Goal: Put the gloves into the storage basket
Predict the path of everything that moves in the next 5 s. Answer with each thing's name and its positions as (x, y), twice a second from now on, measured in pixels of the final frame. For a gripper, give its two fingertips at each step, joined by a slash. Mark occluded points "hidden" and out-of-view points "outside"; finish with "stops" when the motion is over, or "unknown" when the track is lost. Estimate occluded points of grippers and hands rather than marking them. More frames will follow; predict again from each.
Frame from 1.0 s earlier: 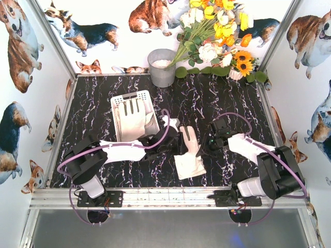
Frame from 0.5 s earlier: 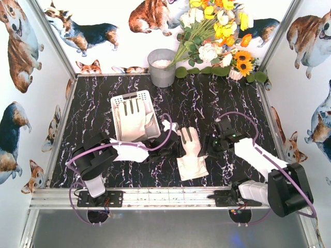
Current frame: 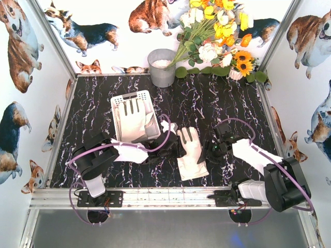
cream work glove: (191, 153) (190, 154) (190, 154) (189, 153) (189, 153) (194, 151) (175, 138) (155, 124) (137, 116) (131, 116) (132, 118)
robot's left gripper: (184, 153)/(186, 153) (183, 152)/(187, 152) (174, 158)/(181, 157) (180, 156)/(186, 154) (182, 156)/(182, 156) (187, 151)/(187, 151) (179, 140)/(179, 140) (151, 123)/(151, 123) (125, 118)/(125, 118) (122, 120)/(122, 120) (123, 122)/(123, 122)
robot's right gripper: (198, 163)/(206, 166) (200, 166)/(200, 166) (199, 166)/(200, 166) (199, 166)/(200, 166) (199, 166)/(199, 166) (202, 162)/(202, 162) (198, 149)/(198, 149) (170, 131)/(171, 131) (146, 124)/(146, 124) (141, 125)/(142, 125) (142, 128)/(142, 128)

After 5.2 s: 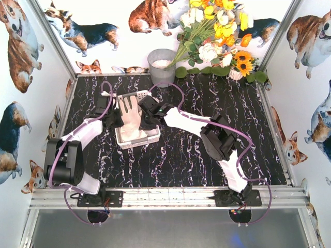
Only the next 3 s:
robot's left gripper: (123, 123)/(123, 123) (124, 122)/(124, 122) (121, 120)/(125, 119) (109, 109)/(123, 109) (83, 131)/(100, 124) (87, 134)/(104, 129) (96, 119)/(113, 118)
robot's right gripper: (141, 129)/(141, 129) (139, 128)/(142, 129) (142, 119)/(153, 119) (162, 115)/(176, 113) (212, 120)/(229, 124) (219, 131)/(236, 132) (222, 124)/(239, 126)

